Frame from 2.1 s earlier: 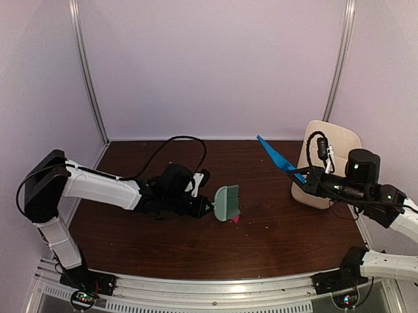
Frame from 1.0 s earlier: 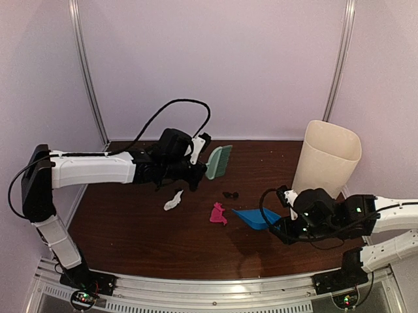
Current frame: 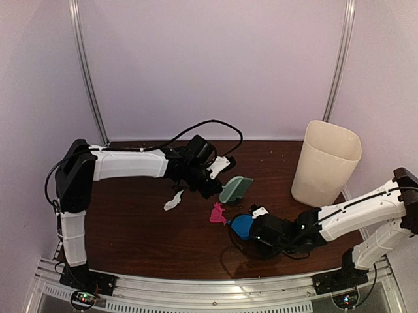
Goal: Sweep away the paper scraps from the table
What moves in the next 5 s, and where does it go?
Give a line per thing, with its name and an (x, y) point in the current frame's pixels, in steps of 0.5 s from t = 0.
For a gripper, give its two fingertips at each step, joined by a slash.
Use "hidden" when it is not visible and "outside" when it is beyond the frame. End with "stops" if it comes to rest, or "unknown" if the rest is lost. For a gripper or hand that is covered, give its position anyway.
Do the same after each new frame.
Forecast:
green hand brush: (233, 189) (235, 201) (236, 195) (210, 184) (204, 195) (215, 212) (205, 205) (179, 189) (169, 193) (177, 204) (195, 217)
blue dustpan: (245, 228) (243, 227) (247, 226) (239, 242) (226, 237) (225, 232) (225, 230) (221, 230) (209, 231) stops
pink paper scrap: (217, 215) (217, 215) (217, 215) (217, 215) (217, 215) (227, 229) (230, 233) (226, 232) (213, 233) (209, 233) (212, 234)
white paper scrap: (173, 202) (173, 202) (173, 202) (173, 202) (173, 202) hidden hidden hidden (173, 202) (186, 207) (208, 220)
black paper scrap: (231, 203) hidden (242, 231) (233, 248) (221, 244) hidden (222, 239) (217, 240) (205, 241) stops
black paper scrap: (238, 201) hidden (250, 233) (241, 250) (228, 246) hidden (226, 241) (222, 241) (210, 243) stops
left gripper: (223, 190)/(220, 186) (222, 202)/(219, 198) (220, 197)/(218, 192) (198, 189)/(197, 185) (196, 196)/(194, 192) (202, 216)/(200, 212) (193, 212)/(191, 208) (172, 198)/(170, 194) (166, 202)/(163, 198) (172, 210)/(170, 207) (185, 222)/(182, 218)
right gripper: (251, 235)/(255, 230) (250, 235)/(255, 230) (255, 235)/(260, 230) (250, 252)/(255, 247) (236, 248)/(240, 243) (234, 244)/(239, 240) (234, 243)/(239, 239) (231, 242)/(236, 238) (220, 243)/(225, 240) stops

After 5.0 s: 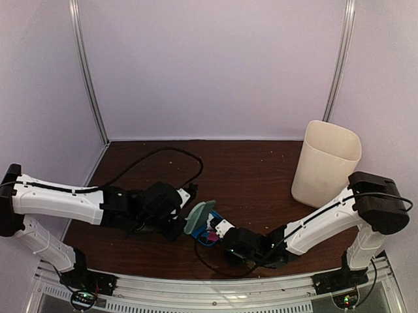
green hand brush: (197, 218) (197, 213) (192, 199) (167, 170) (163, 169) (163, 170) (166, 171) stops
blue dustpan: (208, 230) (215, 224) (218, 216) (221, 206) (228, 191) (251, 166) (298, 130) (319, 116) (328, 105) (333, 100) (325, 86)
pink paper scrap: (213, 234) (219, 227) (221, 219) (225, 210) (234, 194) (259, 169) (305, 135) (330, 121) (330, 131) hidden hidden
white paper scrap: (210, 221) (214, 214) (214, 205) (220, 195) (231, 178) (258, 151) (307, 124) (327, 114) hidden hidden hidden
black paper scrap: (204, 240) (210, 235) (211, 228) (215, 219) (223, 202) (246, 174) hidden hidden hidden hidden hidden
black paper scrap: (209, 242) (214, 237) (216, 230) (219, 221) (227, 204) (250, 177) hidden hidden hidden hidden hidden
left gripper: (186, 223)/(184, 219) (184, 219)/(182, 215) (177, 208)/(174, 203) (155, 184)/(151, 181) (154, 185)/(150, 182) (155, 185)/(151, 181) stops
right gripper: (219, 243)/(224, 239) (225, 238)/(230, 234) (228, 232)/(233, 228) (230, 223)/(236, 219) (236, 210)/(242, 208) (258, 185)/(264, 183) (301, 149)/(307, 146) (321, 131)/(327, 128) (328, 121)/(333, 118) (331, 116)/(336, 113) (326, 107)/(331, 103)

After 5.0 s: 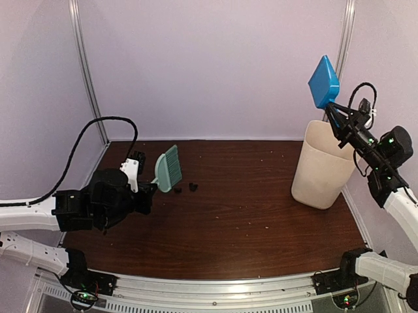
green hand brush: (167, 171) (159, 170) (151, 172) (154, 177) (167, 183) (179, 184) (187, 187) (180, 177) (167, 171) (152, 165) (152, 166)
blue dustpan: (325, 85) (281, 87) (233, 153) (218, 184) (209, 193) (203, 197) (204, 200) (202, 198) (213, 172) (228, 141) (260, 121)
black paper scrap: (193, 187) (193, 187) (193, 187) (193, 187) (193, 187) (193, 187) (201, 192) (198, 191) (217, 171) (240, 146) (272, 130)
black paper scrap: (178, 190) (178, 190) (178, 190) (178, 190) (178, 190) (187, 194) (197, 201) (202, 206) (219, 181) (240, 149) (271, 132)
left gripper: (157, 186)/(153, 183) (152, 184)/(148, 181) (148, 184)/(144, 181) (153, 184)/(149, 181) (165, 186)/(162, 182) (174, 185)/(171, 181) (178, 190)/(176, 186) (168, 185)/(165, 181) (155, 182)/(152, 179) (141, 180)/(137, 177) (141, 181)/(137, 178)
right gripper: (325, 106)/(330, 102) (287, 108)/(291, 103) (244, 163)/(248, 159) (229, 189)/(233, 185) (221, 194)/(224, 189) (216, 198)/(220, 193) (217, 203)/(221, 198) (217, 204)/(221, 199) (225, 184)/(231, 180) (236, 160)/(243, 156) (266, 139)/(272, 136)

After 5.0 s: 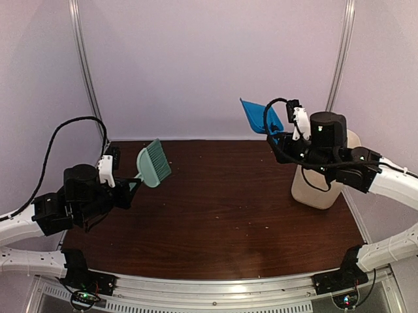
green hand brush: (152, 166) (154, 168) (154, 168) (154, 167) (154, 166) (153, 167) (153, 168) (151, 170) (153, 177) (154, 189) (159, 192)
blue dustpan: (263, 119) (309, 103) (324, 107) (332, 107) (340, 107) (316, 101) (284, 105) (244, 152) (244, 186) (245, 197) (249, 198)
left gripper: (141, 181)/(137, 178) (143, 182)/(139, 179) (143, 182)/(139, 179) (143, 181)/(139, 179) (142, 181)/(138, 178) (143, 181)/(139, 179) (143, 182)/(139, 180) (144, 184)/(140, 181) (147, 188)/(143, 186) (148, 198)/(144, 194) (153, 200)/(148, 194)
right gripper: (268, 138)/(275, 134) (310, 121)/(316, 118) (322, 123)/(328, 121) (329, 123)/(335, 120) (336, 123)/(343, 119) (315, 120)/(321, 116) (286, 125)/(290, 120) (249, 167)/(254, 162) (248, 195)/(254, 192) (249, 207)/(256, 204) (250, 207)/(261, 204)

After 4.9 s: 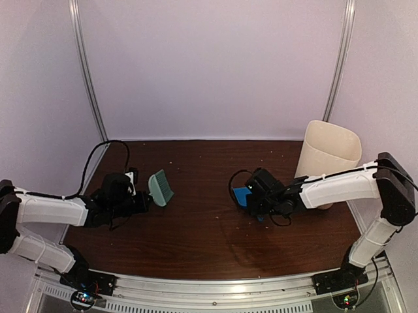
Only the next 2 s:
green hand brush: (159, 190) (165, 203) stops
left gripper: (152, 199)/(147, 194) (157, 209)/(155, 201) (146, 179)/(141, 175) (127, 144)/(125, 139) (114, 142)/(112, 138)
right gripper: (250, 208)/(260, 205) (253, 202)/(266, 195) (258, 180)/(267, 198) (275, 130)/(289, 163) (291, 127)/(304, 162)

